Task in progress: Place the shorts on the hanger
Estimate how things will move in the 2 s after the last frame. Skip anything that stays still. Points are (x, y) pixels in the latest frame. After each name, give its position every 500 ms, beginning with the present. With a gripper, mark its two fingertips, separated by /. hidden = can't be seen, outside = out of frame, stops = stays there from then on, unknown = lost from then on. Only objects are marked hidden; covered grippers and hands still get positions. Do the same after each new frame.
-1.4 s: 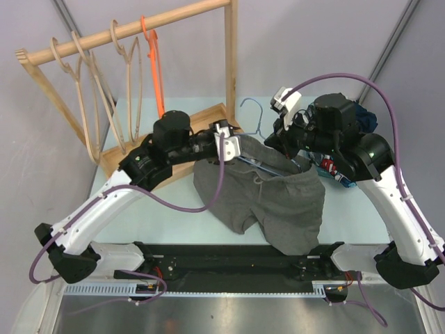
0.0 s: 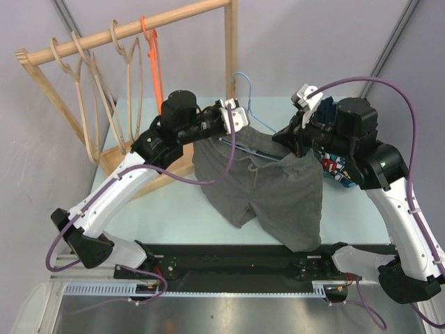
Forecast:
grey shorts: (262, 184) (250, 148) (233, 106) (226, 97) (225, 101)
light blue hanger: (250, 129) (237, 90) (222, 52) (216, 46) (216, 49)
robot's left gripper: (245, 114)/(245, 114) (214, 64)/(236, 94) (176, 68)/(205, 98) (201, 110)/(219, 139) (210, 156)/(221, 178)
robot's right gripper: (273, 137)/(273, 137) (260, 101)/(260, 101) (241, 48)/(241, 48) (232, 58)/(234, 57) (238, 64)/(260, 50)

